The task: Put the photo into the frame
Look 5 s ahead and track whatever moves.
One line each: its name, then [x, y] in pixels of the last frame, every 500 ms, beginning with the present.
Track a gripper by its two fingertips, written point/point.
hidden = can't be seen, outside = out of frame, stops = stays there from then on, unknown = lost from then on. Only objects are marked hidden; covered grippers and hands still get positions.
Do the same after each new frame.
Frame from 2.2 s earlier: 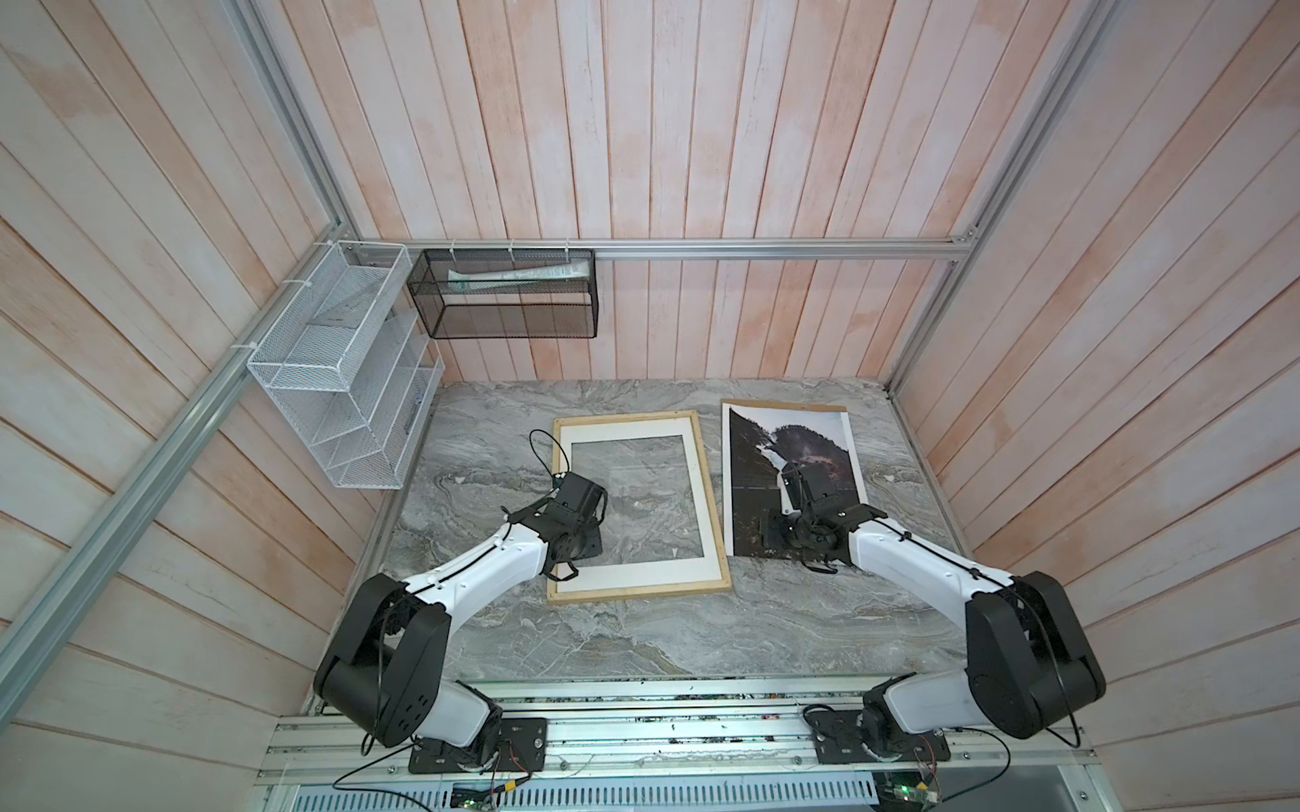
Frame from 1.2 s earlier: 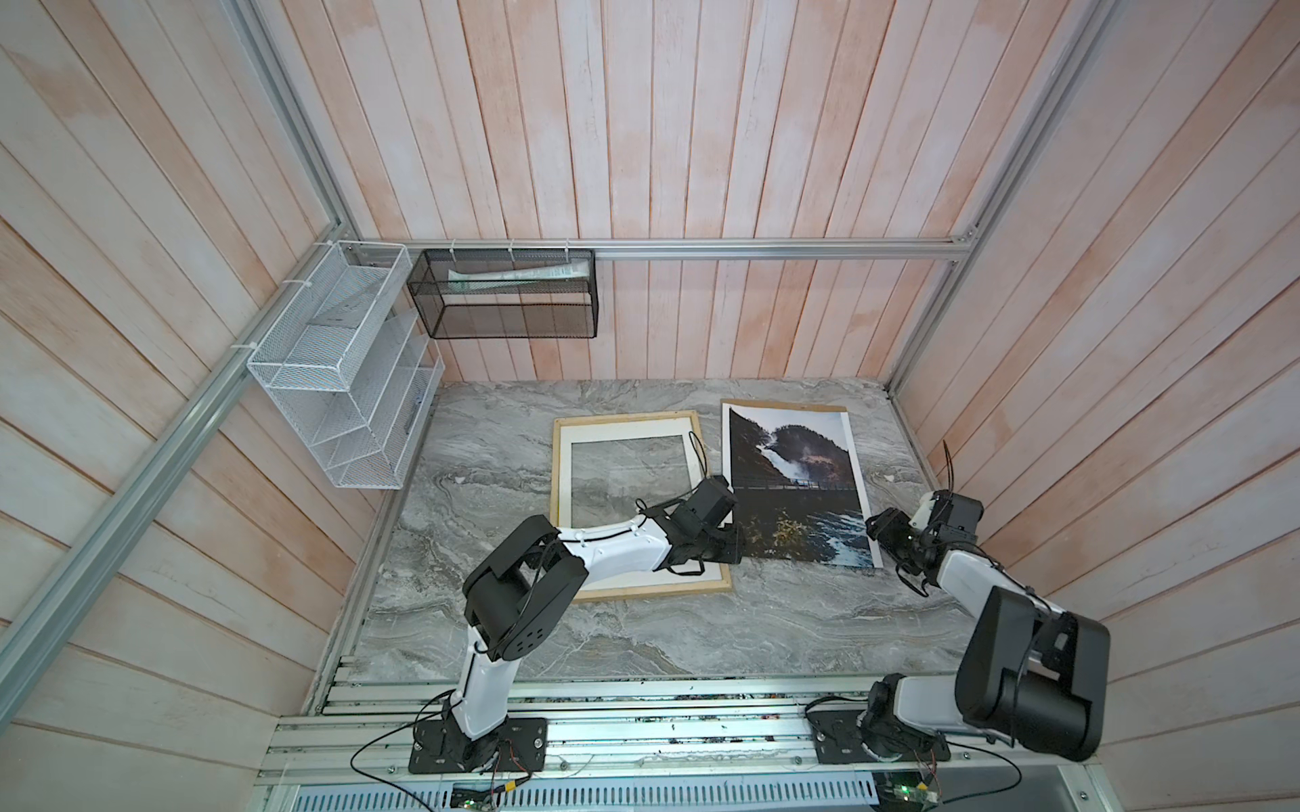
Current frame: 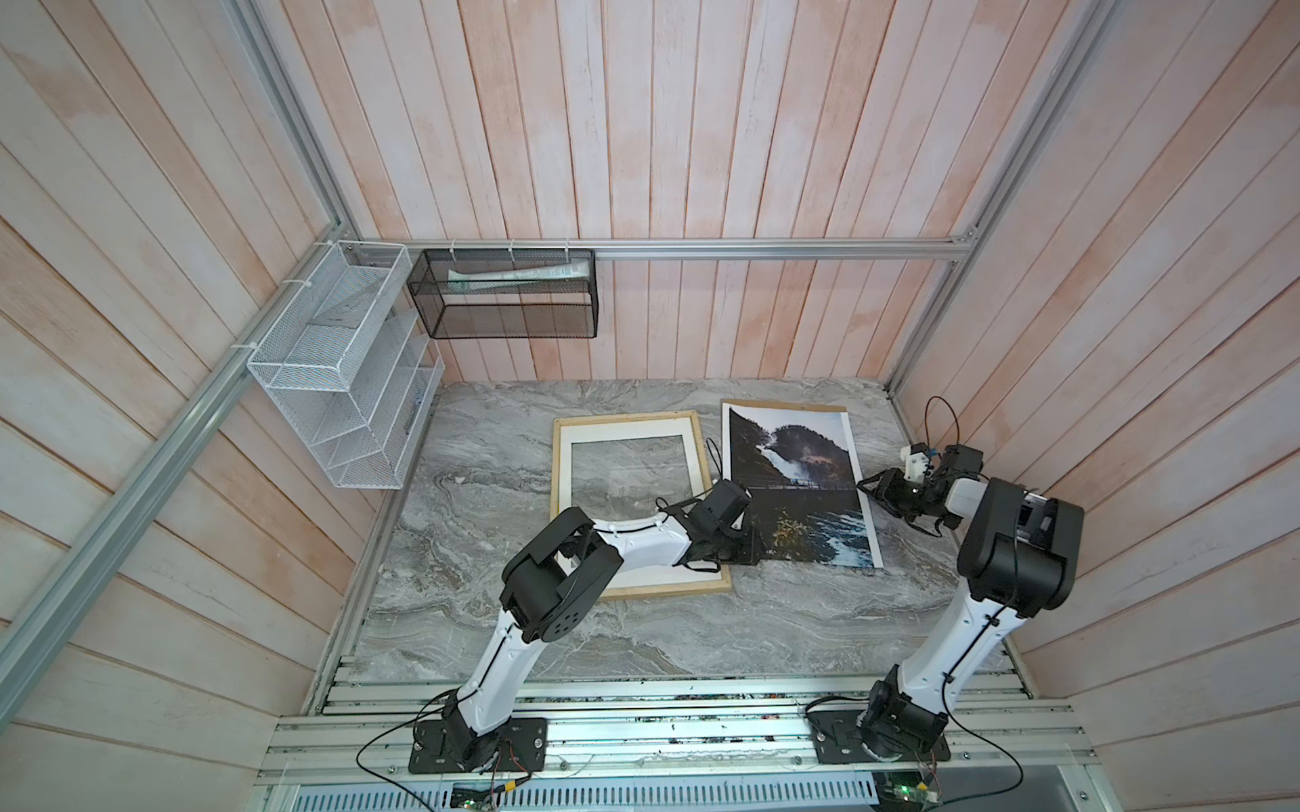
robot's left gripper: [747, 552]/[765, 553] [750, 553]/[768, 554] [751, 554]/[769, 554] [736, 545]/[757, 546] [719, 515]/[741, 517] stops
robot's right gripper: [858, 485]/[867, 493] [856, 484]/[863, 491] [859, 487]/[866, 493] [861, 491]/[869, 497] [858, 493]/[865, 499] [852, 495]/[858, 501] [849, 495]/[855, 501] [848, 491]/[853, 497] [841, 484]/[847, 491] [840, 465]/[848, 470] [833, 476]/[840, 481]

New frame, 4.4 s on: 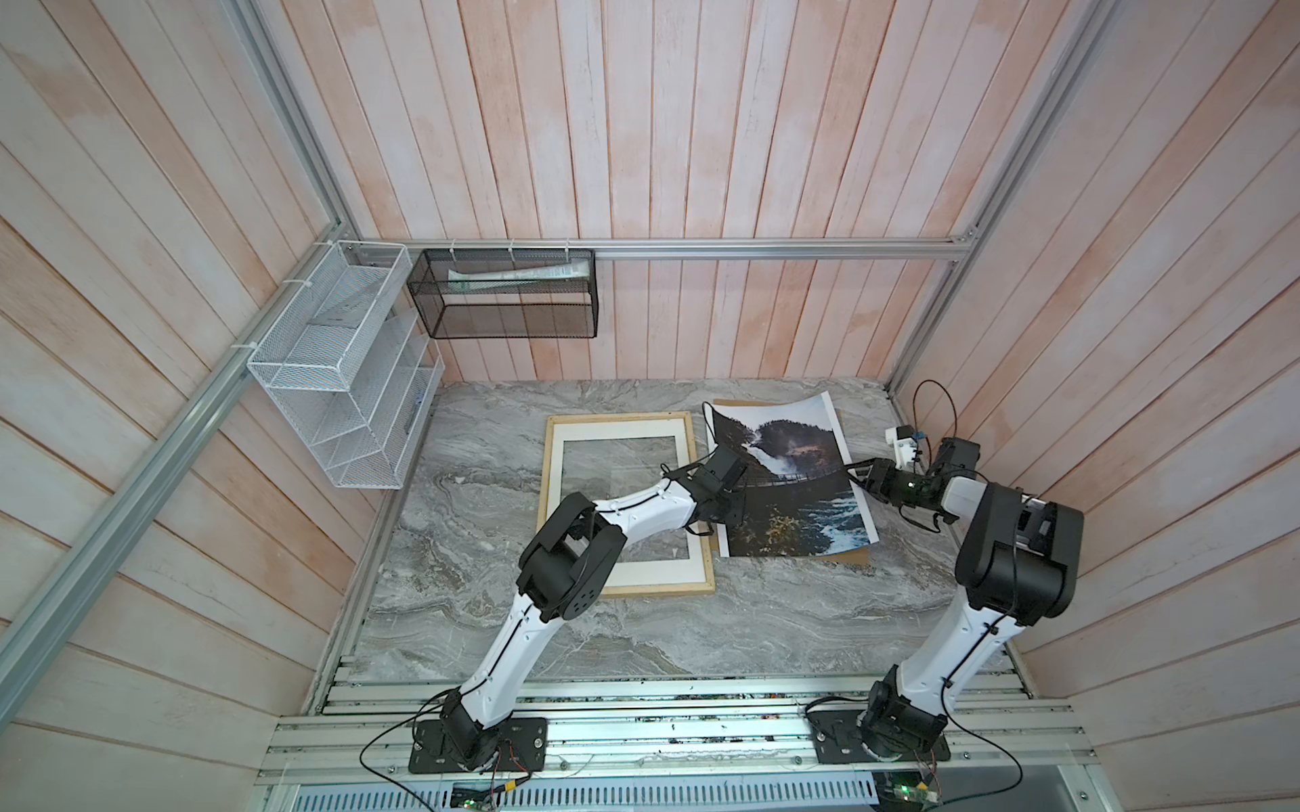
landscape photo print: [784, 479] [783, 479] [782, 479] [782, 479] [788, 473] [792, 459] [793, 447] stops
robot's left gripper: [722, 508]/[742, 511] [722, 508]/[743, 511] [722, 509]/[743, 512] [722, 509]/[742, 512] [718, 514]/[738, 517] [742, 482]/[767, 488] [786, 483]/[816, 495] [787, 492]/[816, 504] [784, 504]/[811, 516] [793, 498]/[802, 501] [801, 497]/[801, 497]
robot's right gripper: [841, 469]/[849, 475] [834, 474]/[842, 480] [832, 479]/[839, 483] [839, 485]/[842, 487] [846, 475]/[847, 475] [850, 435]/[850, 435] [817, 433]/[818, 433] stops

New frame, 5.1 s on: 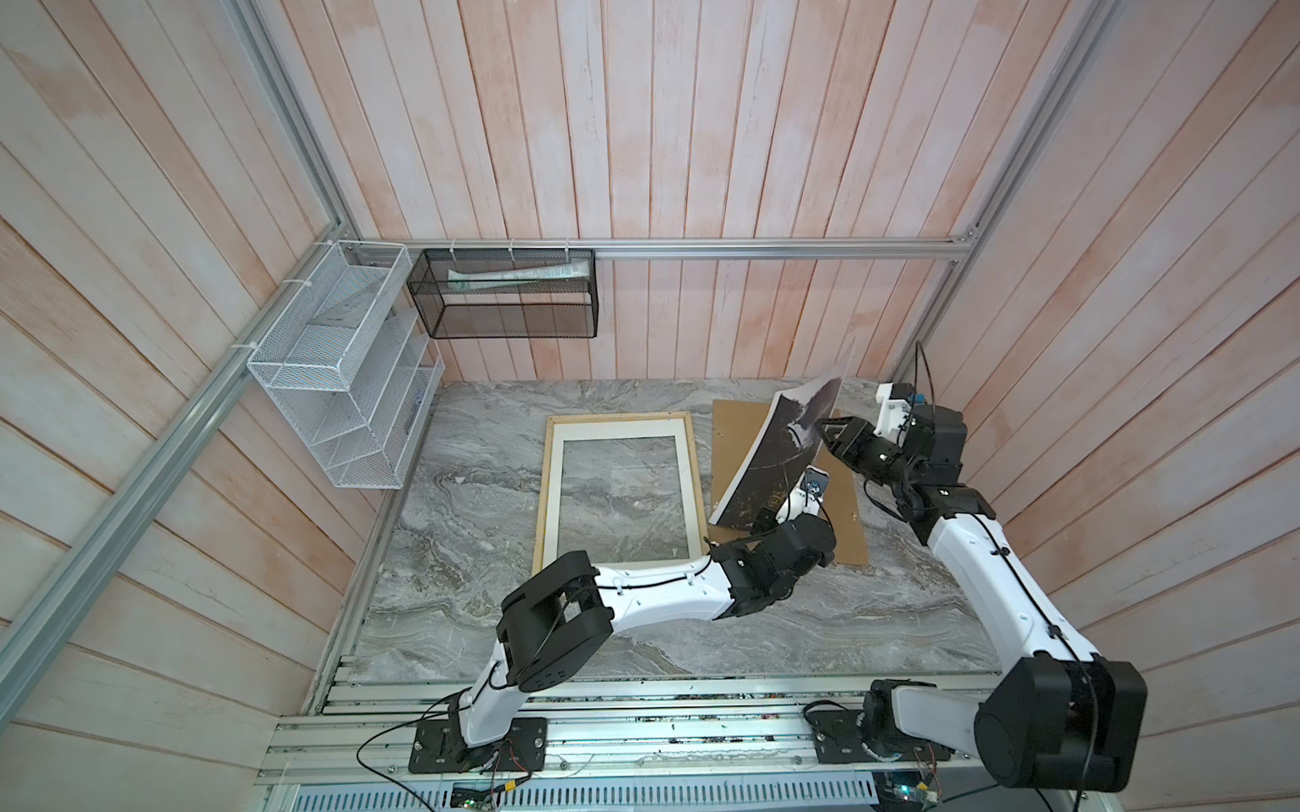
landscape photo print: [784, 451] [772, 436] [707, 436] [670, 467] [642, 484] [628, 491] stops
robot's left gripper: [801, 496]/[801, 496] [763, 453]/[763, 453] [685, 462]/[685, 462] [623, 499]/[623, 499] [586, 527]/[586, 527] [575, 538]/[575, 538] [580, 543]/[580, 543] [592, 544]/[592, 544] [589, 559]/[589, 559] [591, 554]/[591, 554] [584, 548]/[591, 548]
robot's right gripper: [818, 422]/[828, 430] [859, 404]/[874, 415] [851, 408]/[866, 419] [836, 422]/[852, 434] [813, 430]/[829, 441] [800, 433]/[816, 443] stops

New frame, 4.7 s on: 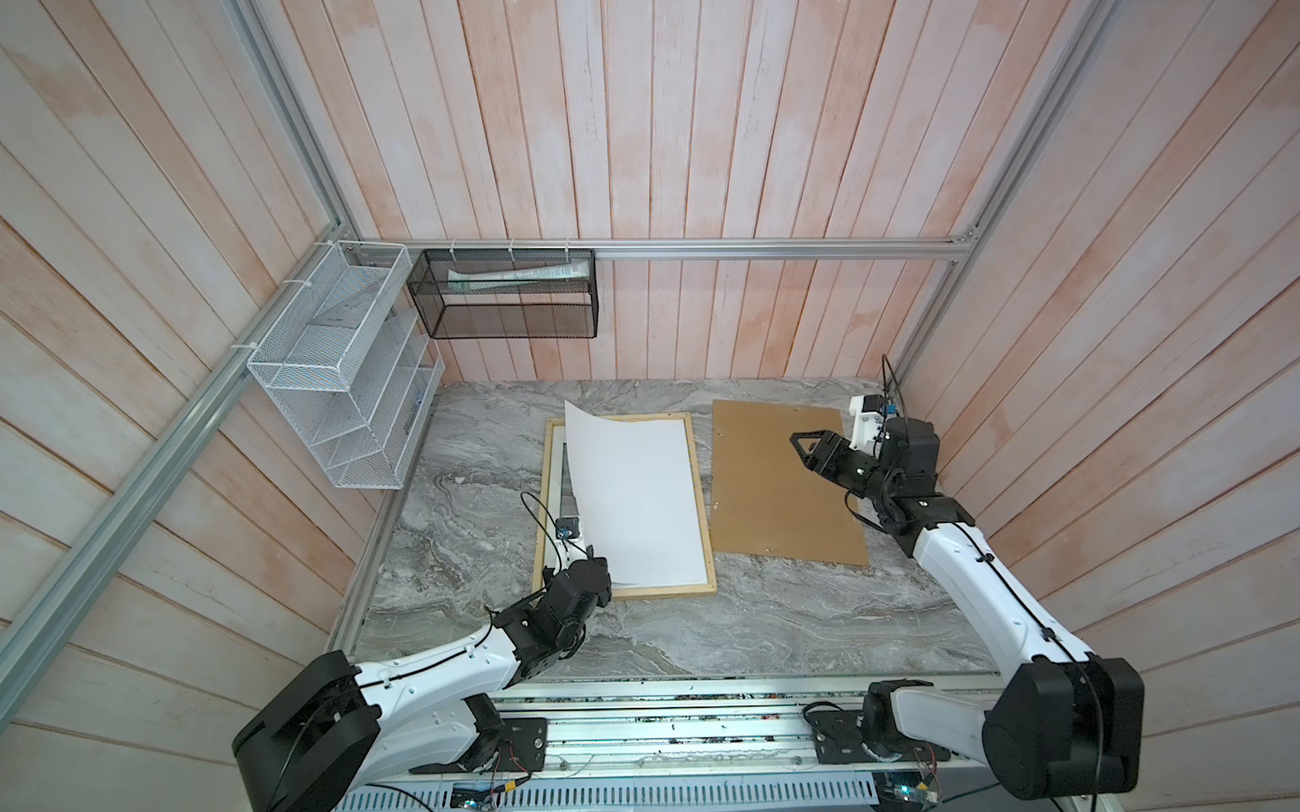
robot's left gripper: [590, 549]/[590, 549] [575, 548]/[599, 547] [570, 542]/[602, 539] [561, 532]/[596, 527] [549, 533]/[584, 526] [557, 543]/[589, 536] [616, 528]/[645, 522] [683, 506]/[707, 505] [699, 507]/[710, 508] [699, 505]/[707, 506] [697, 496]/[701, 496]
robot's right gripper: [794, 436]/[811, 446] [794, 436]/[811, 446] [794, 436]/[811, 446] [794, 436]/[811, 445] [794, 436]/[811, 445] [805, 454]/[826, 464] [804, 477]/[826, 487] [804, 488]/[826, 498] stops

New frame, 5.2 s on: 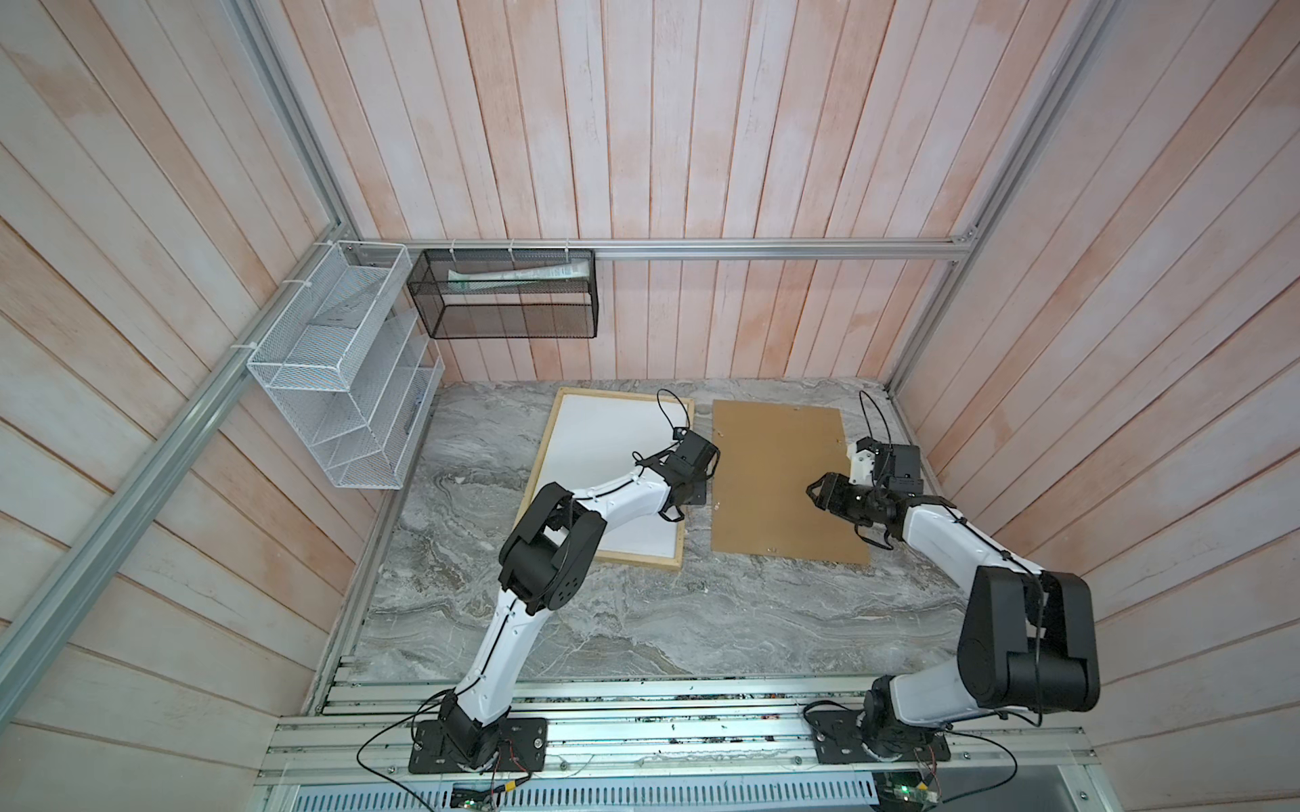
brown backing board: [782, 477] [782, 477] [782, 477] [782, 477] [782, 477] [776, 476] [763, 473] [743, 467] [703, 473] stops
robot's left gripper: [682, 487]/[687, 487] [668, 484]/[675, 483] [662, 493]/[683, 490] [686, 505]/[711, 504] [699, 519]/[723, 518] [709, 518]/[733, 518] [698, 521]/[722, 520] [683, 509]/[708, 508] [645, 526]/[670, 525] [636, 522]/[661, 519] [614, 523]/[642, 518]
robot's right gripper: [809, 490]/[830, 499] [810, 490]/[831, 500] [850, 496]/[872, 509] [859, 514]/[881, 529] [853, 513]/[872, 528] [837, 507]/[856, 520] [823, 505]/[841, 516] [803, 502]/[822, 512] [767, 500]/[785, 508] [755, 505]/[771, 512] [755, 508]/[771, 515]

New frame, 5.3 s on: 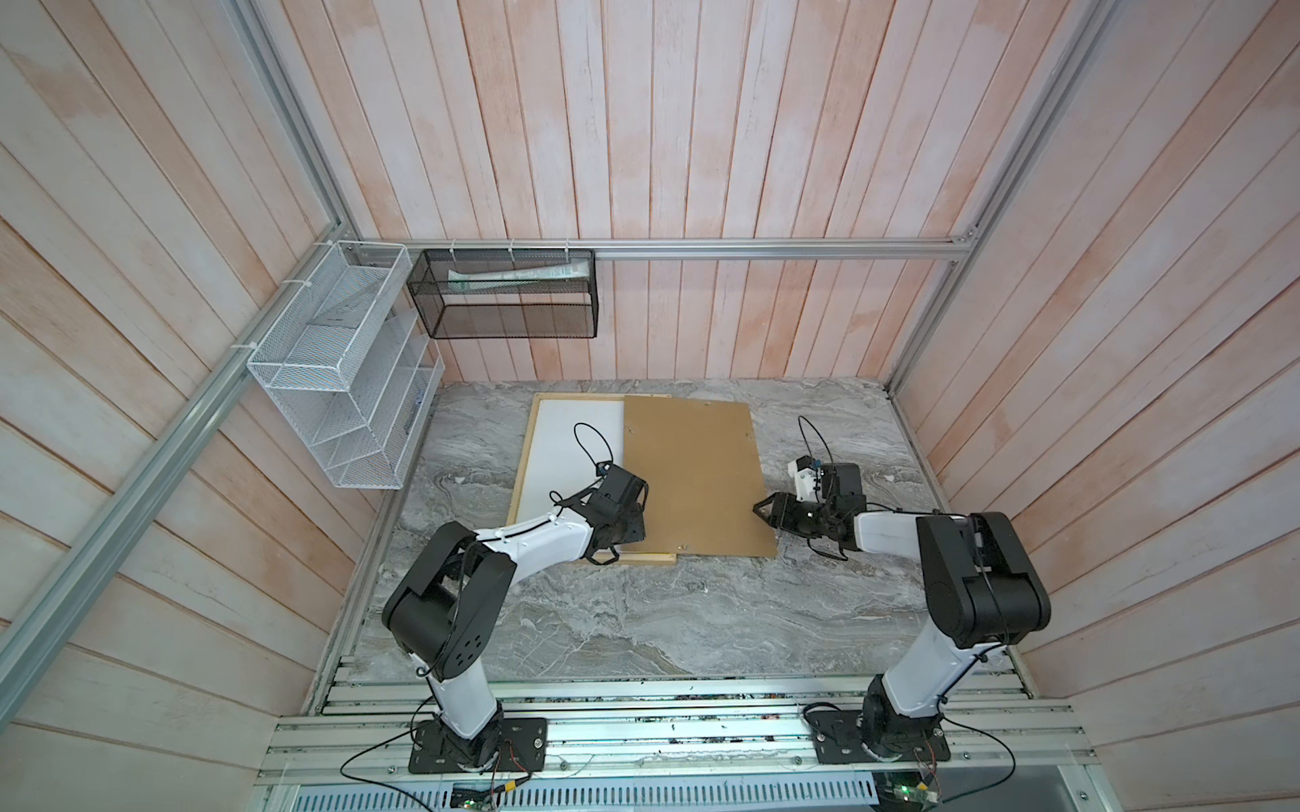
brown backing board: [693, 473] [691, 473] [688, 465] [686, 457] [683, 450] [679, 443] [680, 418] [678, 415] [676, 420] [672, 424] [668, 428]
robot's left gripper: [609, 527]/[637, 522] [623, 526]/[648, 522] [638, 488]/[661, 484] [642, 490]/[649, 488] [638, 483]/[638, 482] [626, 472]/[626, 472] [623, 469]/[623, 469] [615, 466]/[615, 466] [597, 472]/[606, 462] [557, 497]/[573, 484] [521, 521]/[542, 506]
robot's right gripper: [755, 510]/[770, 516] [753, 512]/[768, 517] [742, 511]/[754, 516] [735, 515]/[747, 520] [742, 514]/[755, 522] [743, 496]/[752, 508] [730, 491]/[735, 500] [730, 477]/[730, 480] [733, 474]/[733, 475] [732, 477]/[732, 478] [707, 488]/[707, 488]

